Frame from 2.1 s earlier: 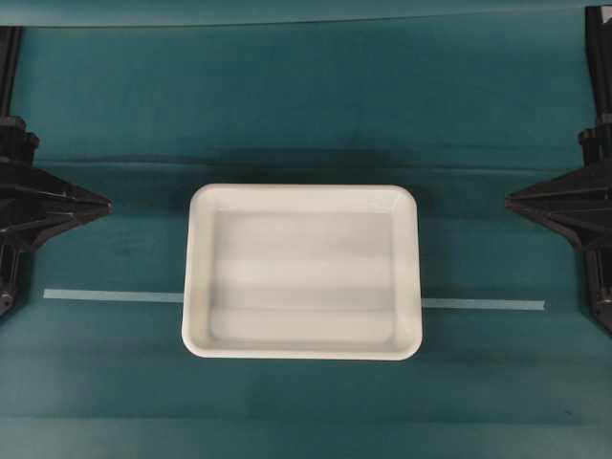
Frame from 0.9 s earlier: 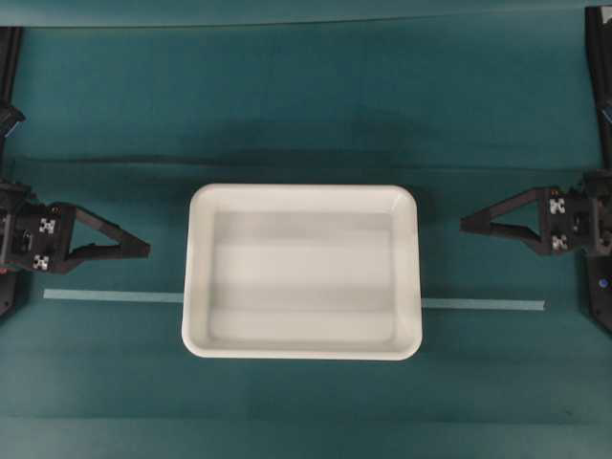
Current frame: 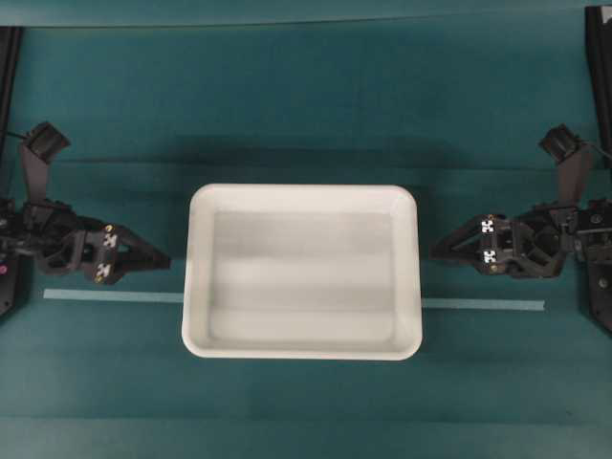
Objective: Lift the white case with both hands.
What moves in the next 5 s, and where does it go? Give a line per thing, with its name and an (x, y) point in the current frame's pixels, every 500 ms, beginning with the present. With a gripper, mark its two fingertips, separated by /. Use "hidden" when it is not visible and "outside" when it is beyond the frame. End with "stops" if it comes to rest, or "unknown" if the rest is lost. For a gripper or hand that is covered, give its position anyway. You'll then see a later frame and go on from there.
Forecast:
white rectangular case: (302, 271) (302, 271) (302, 271) (302, 271) (302, 271) (301, 272) (302, 269) (304, 265) (309, 261) (316, 256) (323, 247)
robot's left gripper: (165, 257)/(184, 268) (183, 252)/(206, 265) (202, 256)/(227, 269) (199, 259)/(223, 274) (203, 266)/(208, 270) (202, 267)/(207, 270) (198, 270)/(202, 271) (198, 260)/(202, 261) (199, 259)/(202, 259) (200, 257)/(203, 257) (199, 244)/(202, 243)
robot's right gripper: (425, 249)/(450, 253) (416, 252)/(443, 259) (395, 251)/(423, 257) (387, 249)/(415, 257) (403, 259)/(408, 261) (402, 260)/(407, 262) (402, 263)/(407, 265) (414, 254)/(419, 257) (416, 250)/(421, 254) (437, 240)/(441, 244) (455, 223)/(459, 228)

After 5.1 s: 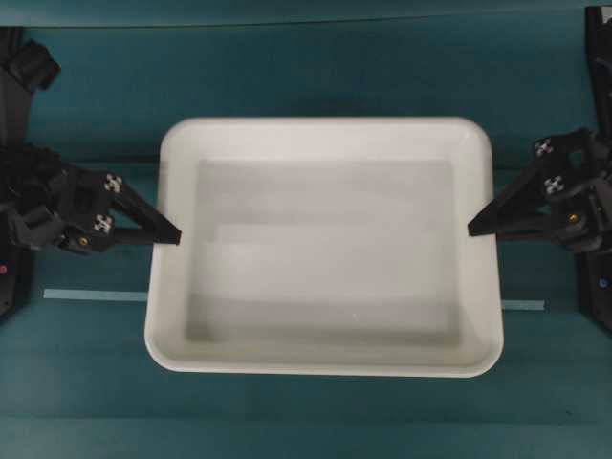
white rectangular case: (325, 245) (323, 234) (321, 229) (314, 244) (310, 257) (307, 265) (303, 270) stops
robot's left gripper: (199, 239)/(202, 238) (188, 220)/(190, 219) (187, 219)/(190, 219) (195, 240)/(199, 240) (202, 249)/(206, 249) (193, 263)/(197, 264) (192, 265)/(196, 266) (195, 264)/(199, 264) (194, 266)/(198, 265) (197, 267)/(201, 266) (170, 272)/(218, 268)
robot's right gripper: (459, 219)/(463, 224) (466, 207)/(469, 212) (466, 206)/(469, 211) (440, 238)/(446, 241) (426, 252)/(432, 255) (408, 260)/(415, 261) (410, 264)/(417, 265) (408, 266)/(415, 267) (408, 260)/(416, 261) (407, 259)/(417, 261) (390, 256)/(435, 262)

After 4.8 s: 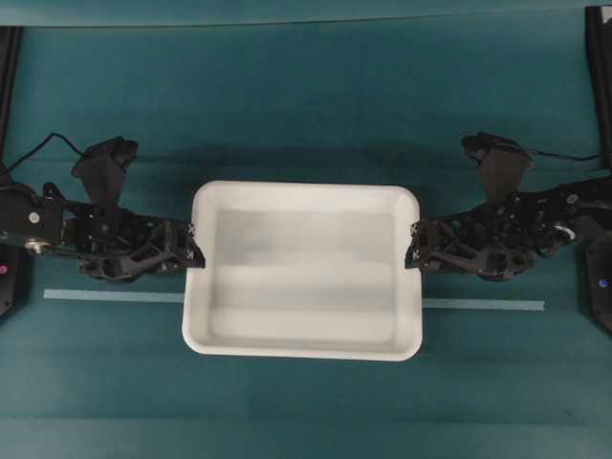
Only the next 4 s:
robot's left gripper: (178, 271)/(210, 268) (172, 269)/(217, 266) (162, 252)/(203, 257) (155, 227)/(178, 244) (132, 204)/(139, 235) (103, 176)/(95, 232) (53, 149)/(33, 214) (50, 148)/(31, 215) (49, 146)/(31, 216)
robot's right gripper: (397, 259)/(440, 265) (389, 256)/(434, 261) (397, 251)/(432, 246) (418, 238)/(437, 217) (454, 227)/(457, 187) (499, 221)/(490, 162) (567, 214)/(548, 139) (569, 218)/(549, 142) (568, 219)/(549, 143)

